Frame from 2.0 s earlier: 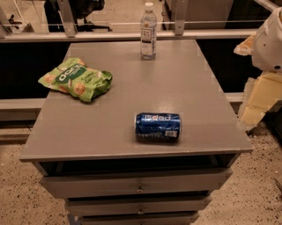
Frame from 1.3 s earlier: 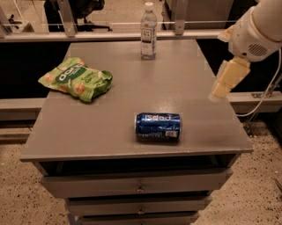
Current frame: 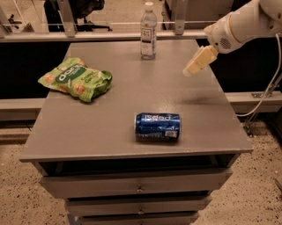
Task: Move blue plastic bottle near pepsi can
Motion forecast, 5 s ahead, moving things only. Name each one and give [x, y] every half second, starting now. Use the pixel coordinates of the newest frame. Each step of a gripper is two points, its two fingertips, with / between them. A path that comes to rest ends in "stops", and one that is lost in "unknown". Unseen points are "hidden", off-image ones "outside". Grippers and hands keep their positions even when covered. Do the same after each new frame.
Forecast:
clear plastic bottle with white cap: [149, 33] [149, 33] [149, 33] [149, 33] [149, 33] [150, 32] [147, 33] [143, 33] [155, 35] [165, 39] [163, 43]
robot gripper with yellow fingers: [186, 73]/[204, 31] [165, 61]/[191, 27] [153, 52]/[183, 23] [145, 45]/[177, 19] [141, 40]/[162, 23] [142, 36]/[149, 29] [139, 36]/[145, 31] [136, 36]/[142, 31] [147, 40]/[152, 34] [158, 46]/[162, 38] [156, 50]/[160, 41]

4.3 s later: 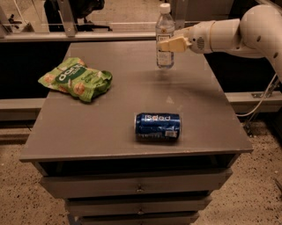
clear plastic bottle with white cap: [165, 39] [164, 41] [167, 44] [173, 50] [181, 61] [187, 71] [187, 80] [186, 88] [185, 91] stops
robot gripper with yellow fingers: [158, 46]/[162, 38] [157, 48]/[161, 39] [159, 52]/[165, 42] [165, 59]/[172, 47] [174, 70]/[180, 57] [180, 82]/[185, 67] [181, 91]/[186, 77] [180, 99]/[185, 83] [181, 106]/[185, 84] [183, 114]/[186, 82] [200, 105]/[203, 65]

